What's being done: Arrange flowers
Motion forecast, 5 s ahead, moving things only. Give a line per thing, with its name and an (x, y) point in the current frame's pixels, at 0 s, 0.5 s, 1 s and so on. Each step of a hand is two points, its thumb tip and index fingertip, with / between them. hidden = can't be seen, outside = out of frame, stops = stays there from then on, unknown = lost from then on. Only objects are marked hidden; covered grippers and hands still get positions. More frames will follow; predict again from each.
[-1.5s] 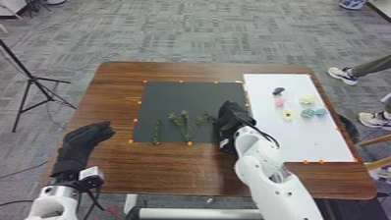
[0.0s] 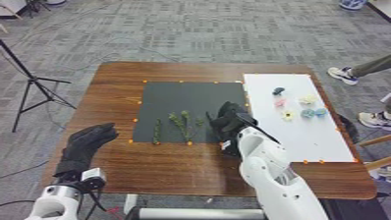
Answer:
white flower: (288, 115) hidden hidden (288, 115) (288, 115) (288, 115) (286, 110) (246, 98) (183, 81) (145, 110) (144, 116)
left robot hand: (118, 134)/(114, 124) (118, 134)/(115, 124) (119, 134)/(115, 124) (119, 134)/(115, 124) (119, 134)/(115, 124) (120, 135)/(116, 124) (117, 134)/(114, 124) (100, 125)/(96, 115) (75, 111)/(71, 101) (78, 114)/(73, 105) (85, 116)/(81, 107)
right robot hand: (211, 122)/(219, 112) (218, 107)/(224, 97) (225, 92)/(230, 81) (272, 104)/(272, 87) (282, 117)/(283, 104) (284, 121)/(285, 110) (283, 116)/(285, 109) (247, 102)/(248, 95) (185, 86)/(185, 78) (148, 114)/(144, 106) (147, 120)/(143, 112)

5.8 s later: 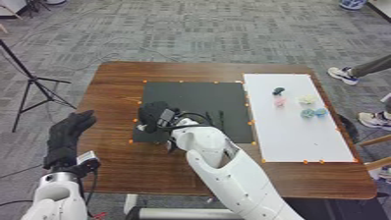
white flower: (142, 126) (141, 124) (141, 126) (140, 128) (138, 130) (134, 132) (133, 132) (133, 132) (139, 133) (142, 133) (142, 133)
left robot hand: (96, 120)/(93, 111) (98, 123)/(96, 114) (102, 124)/(99, 115) (103, 123)/(101, 114) (103, 123)/(101, 114) (102, 124)/(100, 115) (111, 128)/(109, 118) (127, 126)/(125, 115) (140, 123)/(139, 113) (137, 121)/(135, 111) (109, 120)/(106, 111)
right robot hand: (145, 130)/(141, 122) (144, 128)/(140, 120) (145, 130)/(139, 121) (141, 131)/(140, 120) (139, 129)/(141, 117) (140, 125)/(141, 113) (138, 127)/(138, 114) (139, 126)/(139, 112) (140, 125)/(139, 111) (140, 122)/(139, 108) (153, 112)/(154, 95)

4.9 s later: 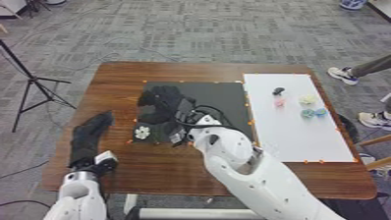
left robot hand: (113, 120)/(111, 111) (93, 120)/(90, 110) (97, 123)/(94, 113) (101, 125)/(98, 115) (103, 126)/(100, 115) (105, 126)/(102, 116) (105, 125)/(101, 115) (104, 124)/(100, 114) (102, 123)/(98, 113) (105, 121)/(101, 111) (111, 118)/(108, 109)
right robot hand: (137, 118)/(138, 103) (218, 89)/(218, 62) (256, 103)/(258, 82) (294, 117)/(299, 101) (299, 119)/(302, 107) (304, 122)/(306, 112) (305, 117)/(305, 111) (251, 111)/(250, 105) (184, 105)/(182, 99) (160, 103)/(157, 95) (154, 101)/(151, 93)

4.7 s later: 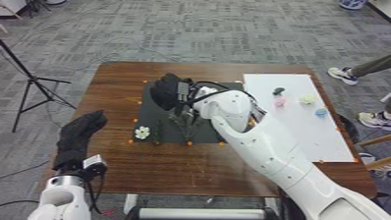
left robot hand: (107, 120)/(103, 111) (114, 117)/(111, 108) (113, 112)/(109, 102) (111, 107)/(107, 97) (110, 103)/(106, 92) (111, 99)/(107, 88) (112, 95)/(109, 85) (112, 92)/(111, 81) (107, 93)/(104, 82) (102, 95)/(98, 83) (97, 97)/(92, 84)
right robot hand: (155, 102)/(152, 94) (154, 100)/(150, 92) (153, 105)/(149, 97) (153, 110)/(148, 102) (152, 114)/(147, 107) (150, 112)/(145, 103) (148, 110)/(143, 98) (145, 108)/(141, 94) (149, 115)/(145, 100) (152, 121)/(149, 106) (156, 128)/(153, 112)

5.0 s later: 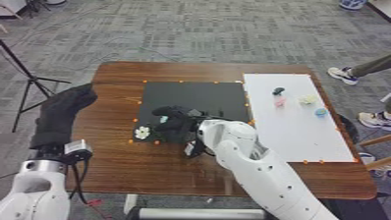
left robot hand: (97, 97)/(92, 84) (99, 99)/(96, 87) (102, 101)/(99, 90) (89, 107)/(85, 95) (92, 114)/(90, 103) (103, 103)/(101, 92) (89, 115)/(87, 104) (88, 118)/(86, 108) (89, 118)/(87, 107) stops
right robot hand: (156, 128)/(153, 112) (152, 125)/(149, 110) (147, 122)/(145, 107) (142, 120)/(140, 105) (132, 133)/(129, 114) (136, 137)/(133, 119) (143, 133)/(141, 117) (144, 129)/(142, 112) (151, 131)/(150, 114) (158, 132)/(157, 116) (163, 134)/(163, 118)

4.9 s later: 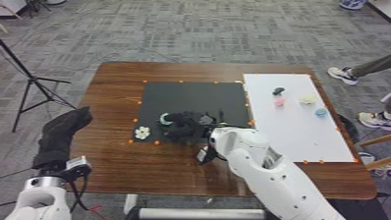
branching green sprig: (185, 128) (183, 130) (181, 131) (180, 133) (180, 133) (181, 134) (187, 131) (194, 127) stops
right robot hand: (164, 134)/(164, 118) (160, 135)/(159, 119) (156, 137)/(155, 121) (155, 136)/(153, 119) (163, 132)/(161, 116) (168, 139)/(166, 124) (175, 136)/(174, 121) (183, 130)/(181, 115) (199, 113)/(199, 98) (215, 96)/(217, 80) (231, 79)/(235, 63)

